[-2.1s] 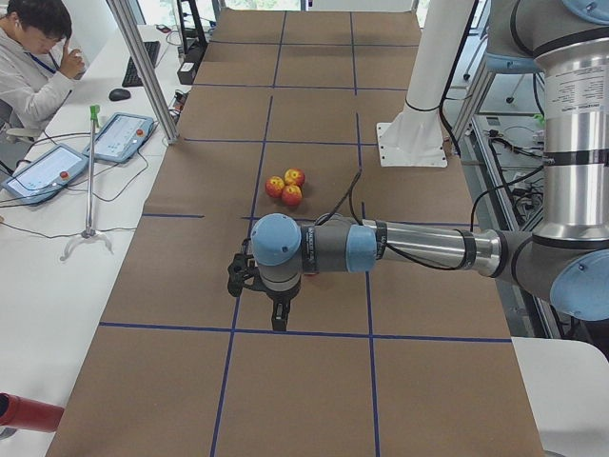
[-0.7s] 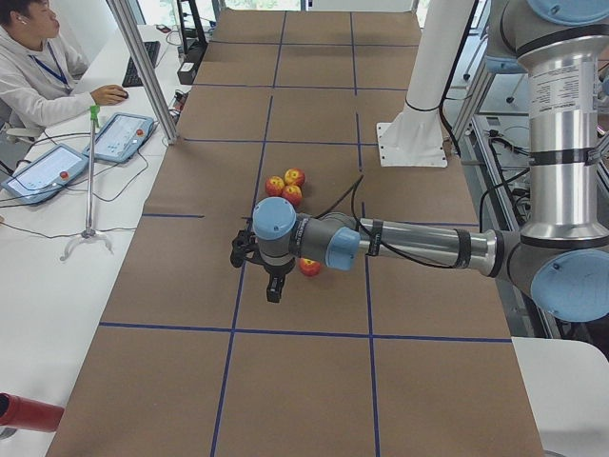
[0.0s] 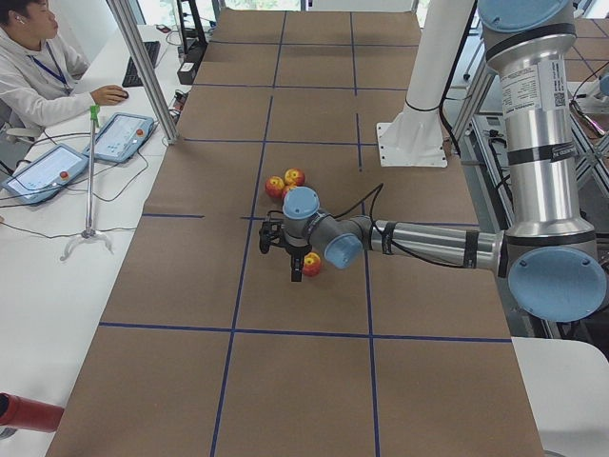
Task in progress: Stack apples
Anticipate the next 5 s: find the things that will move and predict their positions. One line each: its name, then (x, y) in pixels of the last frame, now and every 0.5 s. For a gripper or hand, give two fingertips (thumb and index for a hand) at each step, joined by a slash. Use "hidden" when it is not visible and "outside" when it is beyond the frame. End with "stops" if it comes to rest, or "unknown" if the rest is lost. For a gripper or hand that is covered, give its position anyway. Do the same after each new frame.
red-yellow apple: (309, 265) (309, 265) (309, 265) (309, 261) (306, 242) (300, 215) (291, 183) (293, 175) (293, 172) (290, 173) (287, 174)
black robot gripper: (296, 280)/(299, 264) (300, 280)/(302, 263) (303, 279)/(306, 263) (306, 274)/(308, 259) (303, 254)/(305, 240) (296, 225)/(299, 212) (289, 194)/(290, 181) (291, 186)/(292, 173) (291, 182)/(292, 170) stops

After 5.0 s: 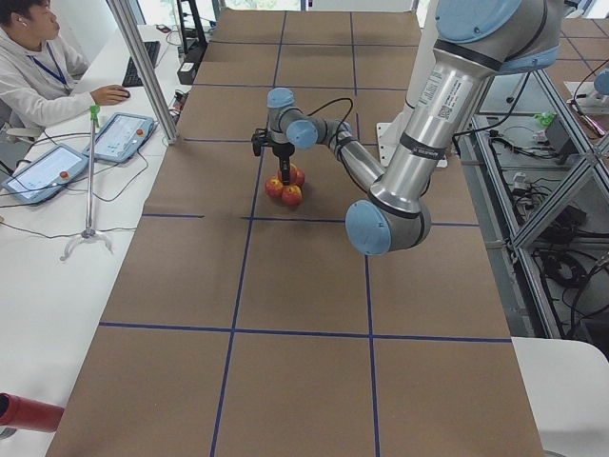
black robot gripper: (286, 184)/(287, 171) (286, 185)/(287, 171) (282, 181)/(283, 168) (279, 180)/(280, 168) (276, 195)/(277, 181) (281, 266)/(283, 250) (287, 334)/(290, 316) (291, 339)/(293, 321) (295, 344)/(297, 325) (295, 347)/(297, 328) (295, 350)/(297, 331)
person's hand: (123, 89)/(130, 93) (120, 87)/(127, 92) (71, 58)/(76, 51) (29, 34)/(31, 17) (29, 36)/(31, 23) (31, 38)/(33, 26) (34, 40)/(35, 28) (35, 41)/(36, 28) (37, 42)/(37, 28) (46, 41)/(48, 30) (55, 41)/(60, 33)

